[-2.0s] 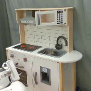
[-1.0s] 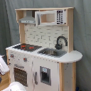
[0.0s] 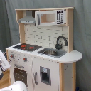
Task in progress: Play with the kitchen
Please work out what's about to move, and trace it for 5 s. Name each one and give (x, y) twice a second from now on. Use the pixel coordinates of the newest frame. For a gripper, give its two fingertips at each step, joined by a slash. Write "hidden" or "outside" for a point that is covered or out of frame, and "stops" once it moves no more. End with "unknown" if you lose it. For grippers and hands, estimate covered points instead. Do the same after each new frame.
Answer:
gripper: (6, 53)/(11, 60) (9, 55)/(12, 62) (9, 54)/(12, 61) (10, 53)/(13, 60) (10, 53)/(13, 60) (11, 56)/(11, 56) stops

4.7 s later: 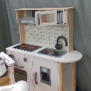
gripper: (12, 56)/(12, 56) (12, 56)/(12, 56) (12, 56)/(12, 56) (10, 56)/(12, 57) (8, 56)/(13, 57) (9, 56)/(12, 57) (10, 57)/(10, 57) (8, 55)/(13, 56) (8, 54)/(13, 56) (9, 55)/(14, 57) (8, 53)/(13, 55)

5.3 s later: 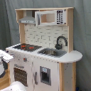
gripper: (8, 51)/(13, 54) (8, 48)/(13, 52) (6, 44)/(11, 49) (5, 41)/(10, 46) (4, 37)/(9, 44) (5, 33)/(9, 41) (5, 29)/(9, 37) (6, 25)/(10, 35) (8, 23)/(12, 33) (12, 21)/(15, 32) (17, 19)/(20, 30)

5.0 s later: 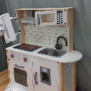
gripper: (17, 19)/(20, 30) (22, 18)/(26, 29) (28, 16)/(31, 27) (34, 15)/(37, 26) (37, 15)/(40, 26) (40, 21)/(40, 21) (43, 22)/(43, 22) (42, 21)/(42, 21) (41, 20)/(41, 20) (40, 20)/(40, 20) (39, 19)/(39, 19)

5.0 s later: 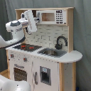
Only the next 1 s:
gripper: (39, 19)/(39, 19) (40, 18)/(40, 18) (40, 17)/(40, 17)

